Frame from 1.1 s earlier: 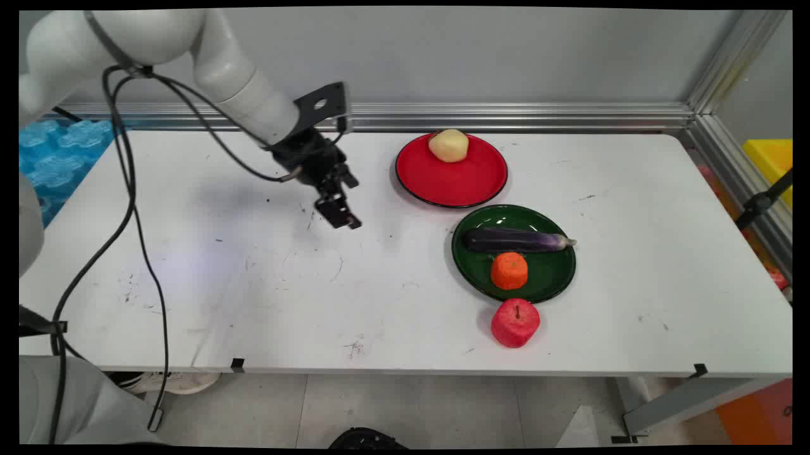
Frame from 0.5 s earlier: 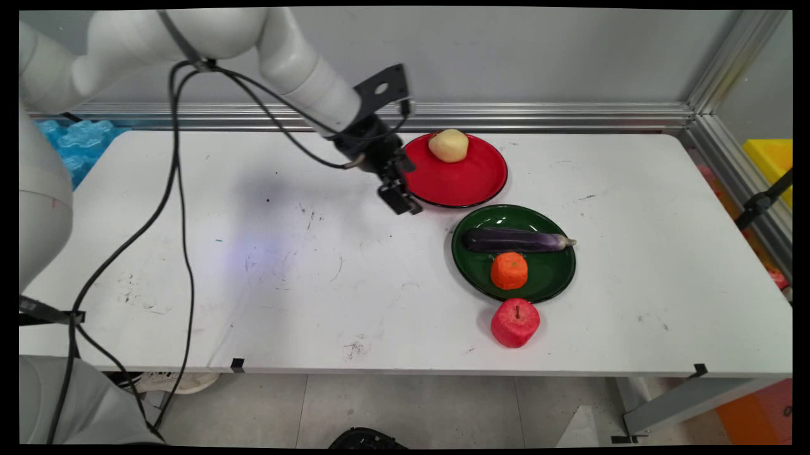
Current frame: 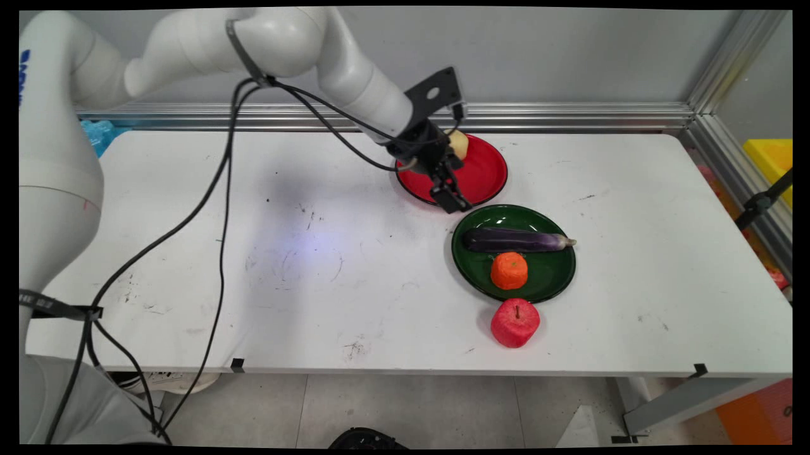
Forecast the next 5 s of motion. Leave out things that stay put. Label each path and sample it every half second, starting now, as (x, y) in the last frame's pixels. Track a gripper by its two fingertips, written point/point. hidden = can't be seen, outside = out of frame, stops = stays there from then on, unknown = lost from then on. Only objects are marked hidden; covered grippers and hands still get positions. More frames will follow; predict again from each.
purple eggplant: (516, 240) (516, 240) (516, 240) (516, 240) (516, 239) (521, 226) (506, 191) (481, 168) (462, 161) (459, 163) (457, 166)
black robot gripper: (466, 209)/(458, 167) (492, 224)/(484, 181) (495, 238)/(489, 198) (495, 250)/(491, 213) (496, 250)/(493, 227) (498, 235)/(496, 215) (485, 200)/(482, 182) (461, 175)/(458, 159) (442, 168)/(439, 153) stops

